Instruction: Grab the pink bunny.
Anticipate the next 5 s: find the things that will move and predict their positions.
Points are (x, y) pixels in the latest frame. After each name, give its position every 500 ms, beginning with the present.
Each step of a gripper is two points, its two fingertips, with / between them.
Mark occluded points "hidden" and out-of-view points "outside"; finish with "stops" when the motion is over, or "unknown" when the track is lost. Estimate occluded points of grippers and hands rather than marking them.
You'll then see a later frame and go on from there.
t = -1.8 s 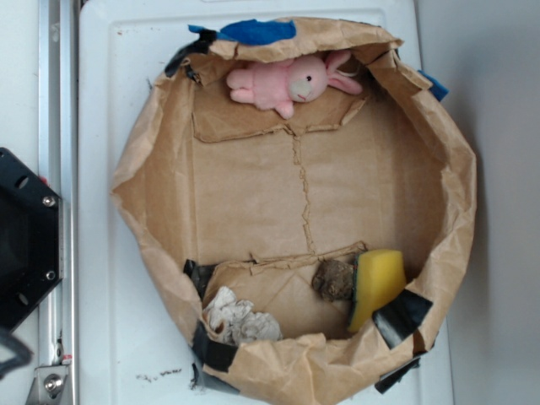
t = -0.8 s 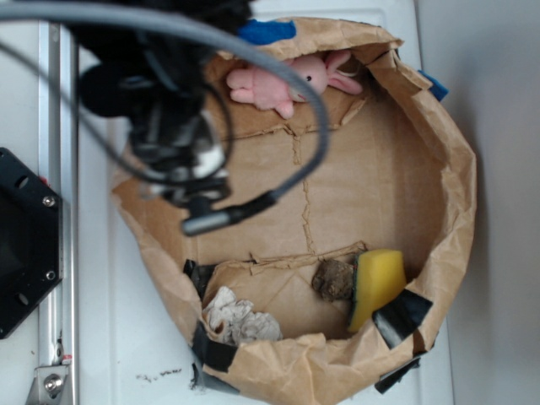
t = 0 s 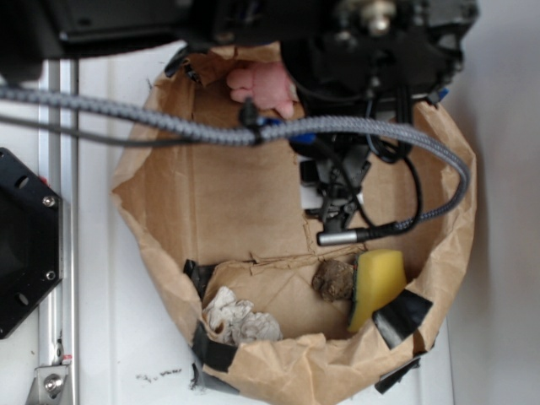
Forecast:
robot's right gripper: (330, 108)/(335, 214) (330, 110)/(334, 215) (314, 161)/(310, 252) (300, 150)/(297, 233) (278, 123)/(275, 203) (290, 118)/(284, 197) (330, 141)/(323, 220) (313, 128)/(306, 206) (300, 109)/(293, 188) (282, 84)/(279, 164) (270, 92)/(268, 171)

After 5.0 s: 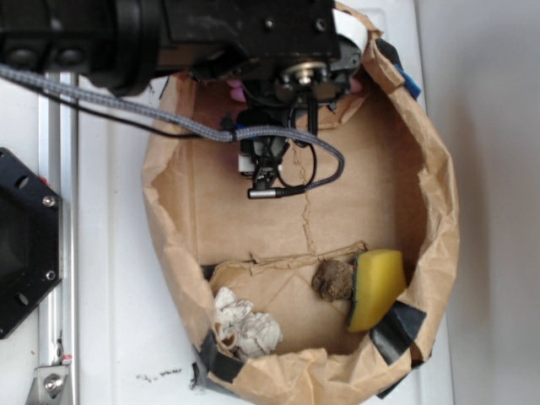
pink plush bunny: (289, 83) (289, 83) (289, 83) (289, 83) (289, 83) (289, 83) (290, 83) (290, 83) (292, 95) (295, 125) (295, 133)
robot's right gripper: (270, 92)/(268, 171) (270, 91)/(269, 171) (275, 81)/(272, 158) (279, 69)/(276, 146) (287, 66)/(285, 143) (297, 69)/(295, 142) (298, 80)/(297, 131) (296, 83)/(296, 125) (293, 94)/(293, 135) (300, 134)/(297, 159) (299, 137)/(297, 160)

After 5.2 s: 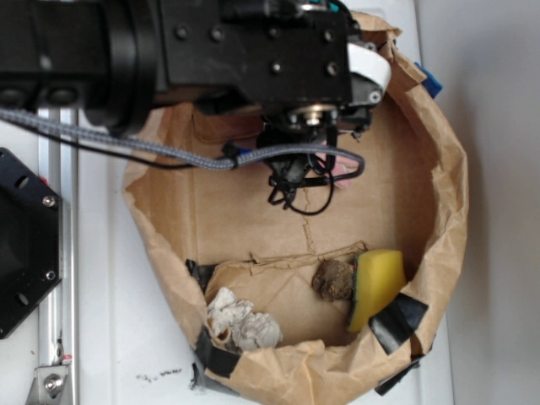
pink plush bunny: (295, 133) (295, 137) (299, 132) (300, 133) (301, 133) (301, 133) (301, 133) (301, 133) (301, 133) (305, 128) (324, 138)
robot's right gripper: (297, 132)/(294, 162) (298, 116)/(272, 181) (303, 112)/(263, 176) (308, 104)/(268, 166) (305, 107)/(257, 170) (317, 85)/(270, 148) (327, 90)/(280, 150) (328, 125)/(279, 178) (324, 136)/(289, 175) (320, 135)/(290, 171) (340, 135)/(315, 187)

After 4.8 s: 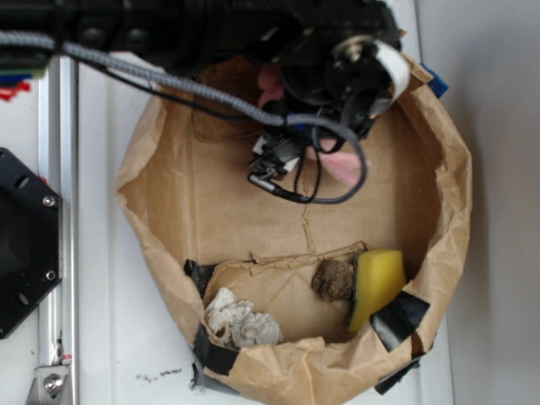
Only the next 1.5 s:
pink plush bunny: (308, 123) (328, 160) (271, 201) (246, 221)
robot's right gripper: (322, 131)/(294, 175) (334, 165)/(322, 231) (269, 211)/(278, 286) (245, 235)/(256, 311)

